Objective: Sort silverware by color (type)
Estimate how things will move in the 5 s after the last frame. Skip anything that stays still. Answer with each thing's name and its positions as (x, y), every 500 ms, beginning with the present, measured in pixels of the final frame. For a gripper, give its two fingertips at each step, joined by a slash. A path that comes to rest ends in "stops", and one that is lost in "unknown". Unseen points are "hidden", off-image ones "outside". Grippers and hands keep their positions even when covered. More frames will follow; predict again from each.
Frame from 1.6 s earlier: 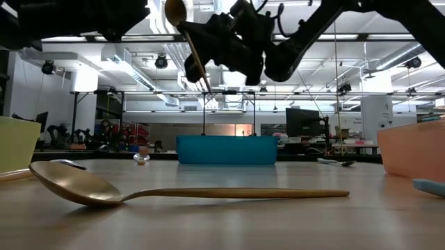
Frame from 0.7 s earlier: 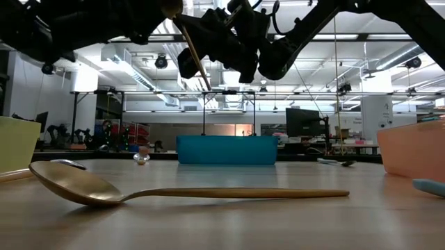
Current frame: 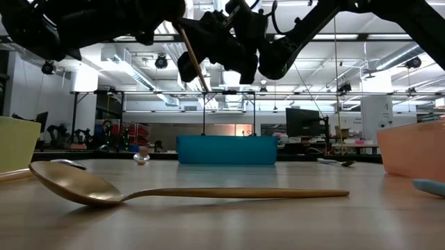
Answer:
gold spoon: (186, 40) (168, 61) (152, 78) (150, 79) (160, 76) (170, 76) (179, 79) (199, 87) hidden hidden hidden
robot's left gripper: (178, 1)/(177, 1) (173, 14)/(173, 14) (149, 47)/(149, 47) (142, 53)/(142, 53) (148, 49)/(148, 49) (157, 49)/(157, 49) (156, 50)/(157, 50) (155, 48)/(161, 44) (148, 52)/(157, 46) (145, 46)/(154, 42) (145, 46)/(154, 42)
robot's right gripper: (174, 22)/(173, 23) (180, 31)/(173, 43) (172, 59)/(171, 70) (162, 72)/(168, 76) (156, 71)/(163, 75) (160, 77)/(166, 79) (165, 80)/(165, 80) (188, 90)/(189, 90) (224, 101)/(224, 101) (229, 110)/(229, 110) (221, 138)/(221, 138)

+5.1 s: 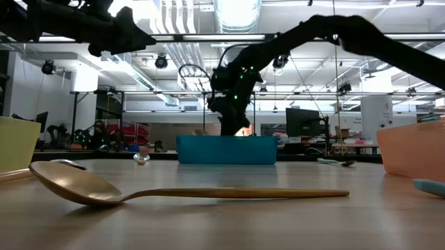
robot's left gripper: (145, 46)/(154, 42) (145, 46)/(154, 43) (145, 47)/(154, 43) (147, 51)/(156, 46) (146, 80)/(154, 73) (143, 95)/(150, 83) (139, 109)/(147, 96) (127, 140)/(140, 135) (129, 154)/(142, 154) (135, 164)/(147, 165) (136, 164)/(138, 164)
robot's right gripper: (223, 144)/(223, 144) (222, 152)/(223, 152) (221, 154)/(222, 154) (220, 152)/(222, 153) (206, 126)/(207, 127) (189, 102)/(190, 103) (190, 82)/(191, 84) (204, 57)/(205, 59) stops

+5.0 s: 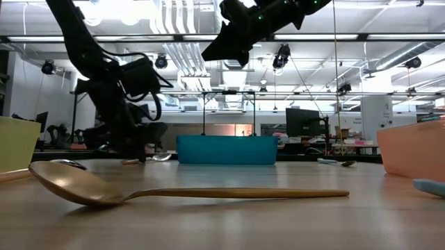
silver spoon with peach handle: (147, 159) (151, 160) (155, 160) (156, 160) (156, 160) (156, 160) (156, 160) (156, 160) (161, 160) stops
robot's left gripper: (136, 164)/(138, 164) (140, 134)/(140, 134) (147, 101)/(148, 101) (142, 95)/(142, 95) (138, 49)/(138, 49) (130, 34)/(130, 33) stops
robot's right gripper: (202, 57)/(203, 58) (198, 57)/(199, 59) (186, 75)/(188, 76) (184, 72)/(185, 73) (171, 90)/(171, 90) (156, 129)/(156, 129) (155, 147)/(157, 147) (145, 158)/(162, 160) (155, 170)/(171, 170) (196, 172)/(212, 170) (156, 144)/(172, 145)

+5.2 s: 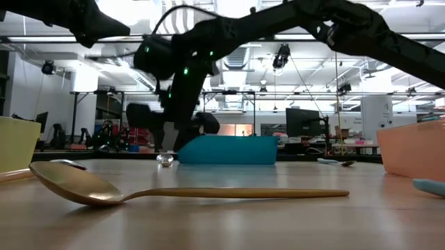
silver spoon with peach handle: (165, 160) (166, 161) (176, 163) (192, 165) (192, 165) (192, 165) (194, 165) (212, 145) (250, 97) (290, 55) (381, 54)
robot's right gripper: (158, 150)/(174, 151) (167, 169)/(177, 168) (187, 172)/(195, 171) (211, 170)/(223, 167) (180, 155)/(194, 155) (183, 164)/(196, 163) (190, 173)/(192, 173) (197, 151)/(198, 151) (248, 101)/(250, 101) (276, 66)/(278, 66) (363, 70)/(365, 70)

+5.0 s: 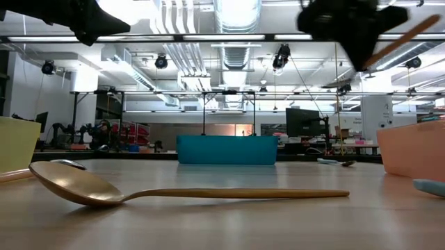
robot's left gripper: (129, 30)/(129, 30) (129, 30)/(129, 30) (129, 30)/(129, 30) (129, 30)/(129, 30) (129, 30)/(129, 30) (129, 30)/(129, 30) (124, 58)/(124, 58) (128, 53)/(128, 53) (126, 22)/(126, 22) outside outside
robot's right gripper: (363, 70)/(365, 70) outside outside outside outside (434, 117)/outside (322, 52)/(325, 57) (260, 30)/(261, 36) (214, 56)/(214, 66) (187, 108)/(187, 117) (205, 190)/(203, 182)

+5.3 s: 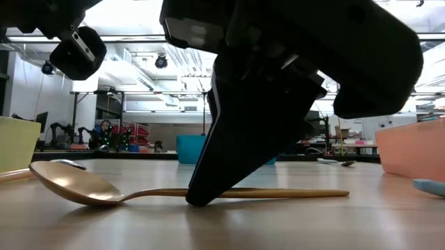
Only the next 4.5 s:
gold spoon: (177, 190) (177, 190) (183, 187) (209, 106) (219, 79) (219, 89) (220, 99) (216, 124) (219, 136) hidden
robot's left gripper: outside outside outside outside outside (148, 5)/(148, 5) (142, 17)/(142, 17) (139, 22)/(139, 22) stops
robot's right gripper: (202, 210)/(202, 199) (164, 198)/(167, 190) (168, 197)/(168, 196) (200, 110)/(199, 110) (208, 49)/(208, 49) (218, 71)/(218, 71) (209, 98)/(209, 98) (206, 122)/(206, 122) (211, 137)/(212, 137) (212, 147)/(212, 147)

